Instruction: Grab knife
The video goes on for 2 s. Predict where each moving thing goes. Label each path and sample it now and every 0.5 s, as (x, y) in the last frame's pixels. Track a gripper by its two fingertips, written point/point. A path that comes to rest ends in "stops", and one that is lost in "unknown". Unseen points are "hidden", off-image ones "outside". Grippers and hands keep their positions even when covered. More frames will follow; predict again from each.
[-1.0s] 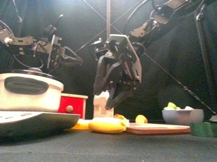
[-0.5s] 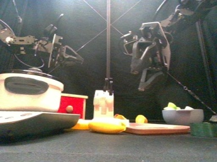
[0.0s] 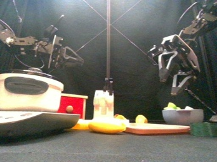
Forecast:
right gripper: (162, 81)/(174, 95) (200, 95)/(214, 102) outside outside outside

